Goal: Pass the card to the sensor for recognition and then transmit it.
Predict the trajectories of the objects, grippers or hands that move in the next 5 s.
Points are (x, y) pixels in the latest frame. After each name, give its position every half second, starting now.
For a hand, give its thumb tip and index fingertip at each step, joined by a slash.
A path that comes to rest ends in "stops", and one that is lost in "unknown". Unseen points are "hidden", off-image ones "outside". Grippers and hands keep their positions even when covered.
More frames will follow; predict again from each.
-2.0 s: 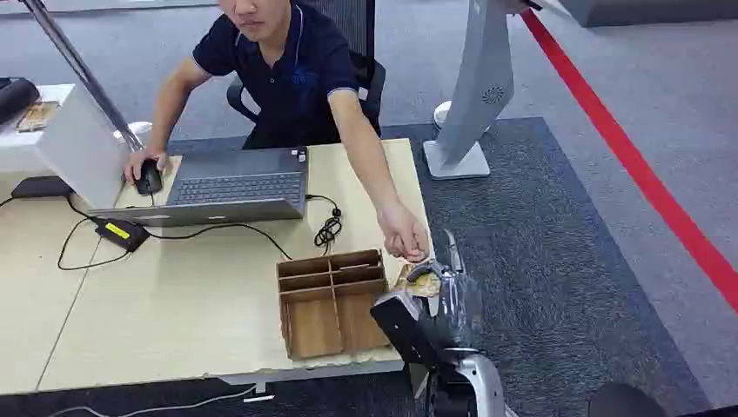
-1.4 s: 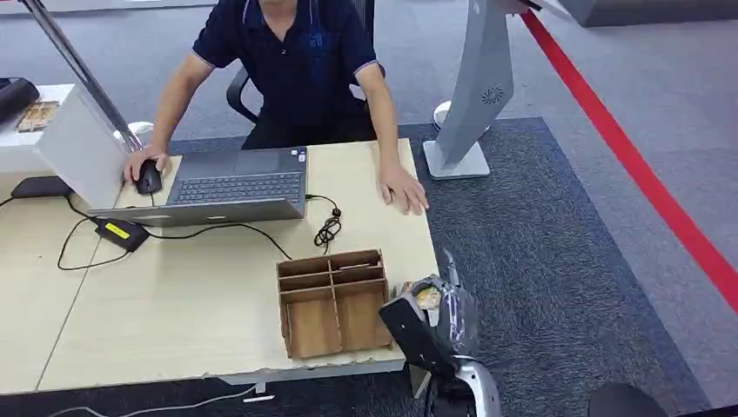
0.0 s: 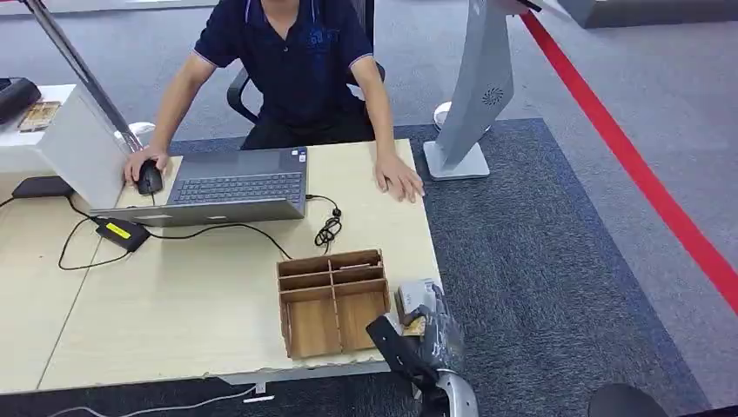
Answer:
yellow patterned card: (411, 326) (424, 281) (419, 256) (397, 243) (379, 238) (374, 234) (401, 192) (404, 174) (403, 174) (407, 157) (406, 157)
robot hand: (405, 328)/(402, 321) (420, 289)/(414, 276) (416, 266)/(409, 255) (395, 253)/(388, 241) (377, 246)/(370, 234) (366, 245)/(369, 222) (362, 278)/(384, 209) (362, 293)/(388, 215) (362, 288)/(388, 217) (355, 290)/(376, 222) (343, 287)/(361, 219)
human hand on the right: (384, 190)/(401, 200) (384, 190)/(400, 199) (385, 194)/(401, 204) (371, 190)/(393, 203) (345, 199)/(369, 222) (342, 201)/(359, 226) (392, 182)/(404, 190) (400, 173)/(409, 177) (401, 169)/(410, 175) (404, 163)/(413, 159) (403, 163)/(411, 159)

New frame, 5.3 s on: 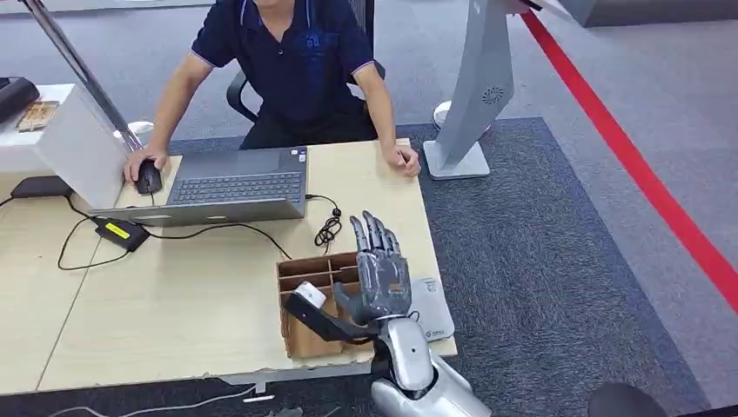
robot hand: (337, 285)/(353, 218) (337, 286)/(354, 220) (343, 288)/(362, 224) (346, 289)/(364, 225) (348, 285)/(364, 221) (349, 281)/(363, 218) stops

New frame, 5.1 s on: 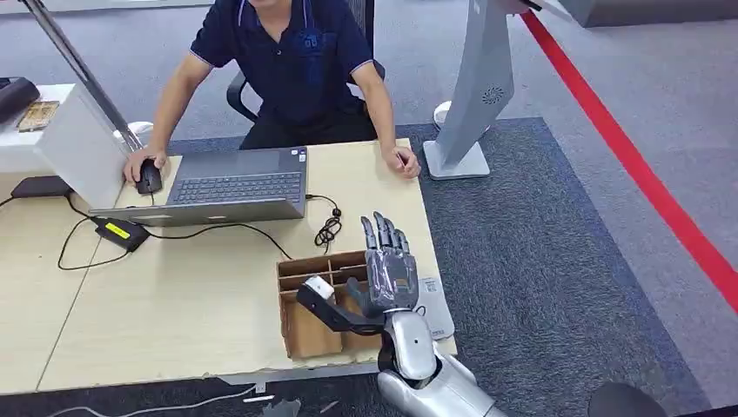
robot hand: (351, 279)/(363, 218) (351, 281)/(363, 220) (351, 281)/(362, 224) (351, 280)/(361, 229) (352, 280)/(359, 234) (353, 279)/(358, 239) (354, 278)/(357, 241) (355, 275)/(356, 255) (359, 275)/(356, 264) (359, 274)/(357, 265) (366, 271)/(362, 261)

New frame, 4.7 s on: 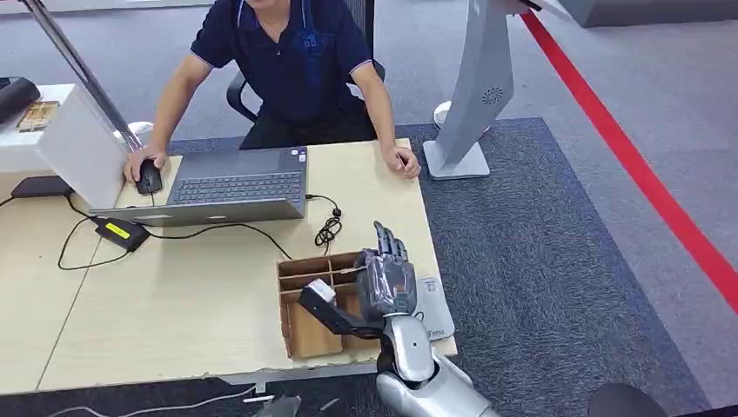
yellow patterned card: (404, 159) (404, 159) (405, 160) hidden (405, 187) (389, 199) (385, 190) (385, 169) (384, 161) stops
yellow patterned card: (356, 271) (364, 266) (375, 252) (387, 233) (389, 220) (387, 214) (386, 198) (385, 172) (384, 162) stops
robot hand: (360, 274)/(357, 265) (370, 270)/(366, 259) (386, 255)/(381, 245) (403, 235)/(393, 229) (407, 223)/(397, 217) (408, 216)/(397, 210) (401, 219)/(405, 192) (389, 228)/(418, 168) (393, 246)/(435, 183) (409, 268)/(455, 202) (427, 283)/(469, 207)
human hand on the right: (401, 167)/(409, 162) (401, 167)/(409, 162) (402, 166)/(412, 166) (402, 164)/(410, 178) (399, 184)/(414, 194) (383, 203)/(400, 203) (381, 197)/(394, 192) (381, 173)/(390, 173) (379, 165)/(387, 168) stops

